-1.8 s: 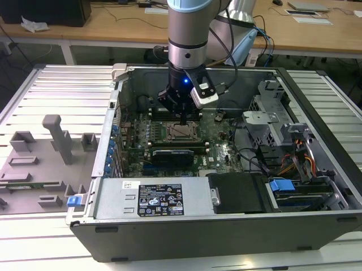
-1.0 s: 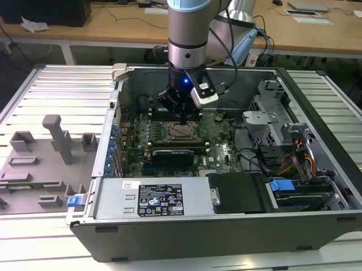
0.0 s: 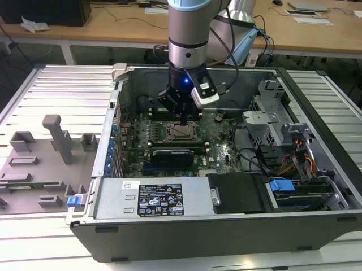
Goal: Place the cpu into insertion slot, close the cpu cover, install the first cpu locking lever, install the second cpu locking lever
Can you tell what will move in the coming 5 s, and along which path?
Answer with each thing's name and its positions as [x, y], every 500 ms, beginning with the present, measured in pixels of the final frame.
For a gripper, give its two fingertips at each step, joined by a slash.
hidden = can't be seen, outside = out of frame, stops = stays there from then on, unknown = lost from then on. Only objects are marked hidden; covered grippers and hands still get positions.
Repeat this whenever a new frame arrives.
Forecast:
gripper: [184, 124]/[183, 124] [184, 126]/[184, 126] [184, 130]/[184, 130] [185, 133]/[184, 133] [181, 133]/[181, 133] [179, 134]/[178, 134] [178, 134]/[178, 134] [173, 135]/[173, 135] stops

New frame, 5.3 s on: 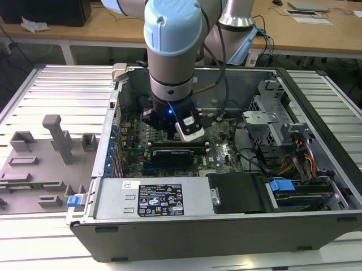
gripper: [171, 136]/[171, 136] [171, 135]/[171, 135] [170, 136]/[170, 136] [169, 138]/[169, 138] [169, 138]/[168, 138] [168, 139]/[168, 139] [168, 138]/[168, 138] [166, 139]/[166, 139] stops

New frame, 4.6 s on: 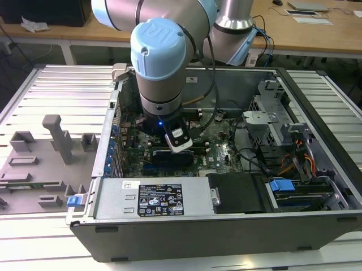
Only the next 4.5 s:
gripper: [164, 140]/[164, 140] [164, 141]/[164, 141] [164, 138]/[164, 138] [164, 133]/[164, 133] [169, 133]/[169, 133] [175, 135]/[174, 135] [181, 136]/[181, 136] [182, 132]/[182, 132] [182, 129]/[182, 129] [182, 127]/[182, 127]

